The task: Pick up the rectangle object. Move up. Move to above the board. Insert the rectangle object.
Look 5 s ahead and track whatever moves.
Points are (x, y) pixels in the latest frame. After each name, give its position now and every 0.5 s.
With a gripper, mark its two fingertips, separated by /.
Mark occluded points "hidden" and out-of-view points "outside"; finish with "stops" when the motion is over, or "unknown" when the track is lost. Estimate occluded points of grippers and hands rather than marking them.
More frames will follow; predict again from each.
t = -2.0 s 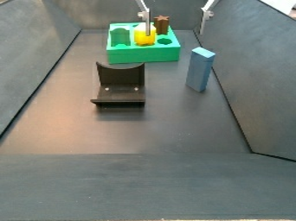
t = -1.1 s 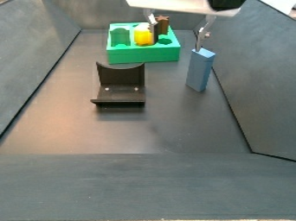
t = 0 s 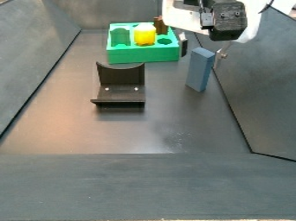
blue rectangular block: (200, 69) (200, 69) (200, 69) (200, 68) (201, 66) (205, 52) (213, 33) (220, 18) (227, 4) hidden hidden
gripper: (183, 56)/(213, 66) (189, 59)/(215, 70) (194, 63)/(205, 68) (194, 62)/(205, 67) (193, 59)/(204, 65) (198, 44)/(211, 48) (205, 27)/(219, 32) (213, 1)/(231, 4) outside outside outside

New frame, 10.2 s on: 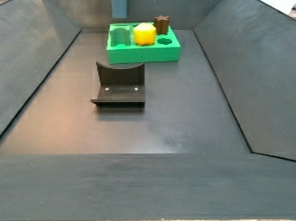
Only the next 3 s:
blue rectangular block: (119, 7) (117, 9) (117, 10) (120, 11) (121, 12) (122, 16) (123, 20)
gripper: outside outside/(121, 0) (111, 2)/(122, 2) (114, 3)/(124, 4) (115, 6)/(125, 7) (117, 9)/(127, 9) (117, 18)/(127, 17)

